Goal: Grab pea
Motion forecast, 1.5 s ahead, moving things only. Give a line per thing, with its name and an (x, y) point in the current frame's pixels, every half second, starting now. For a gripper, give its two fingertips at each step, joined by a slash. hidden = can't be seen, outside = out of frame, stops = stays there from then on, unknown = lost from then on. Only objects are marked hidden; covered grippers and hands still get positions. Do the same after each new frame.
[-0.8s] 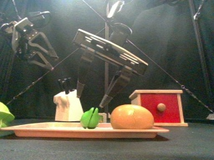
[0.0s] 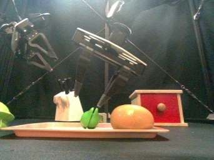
robot's right gripper: (75, 89)/(102, 102) (75, 98)/(103, 110) (76, 110)/(105, 121) (77, 114)/(105, 124)

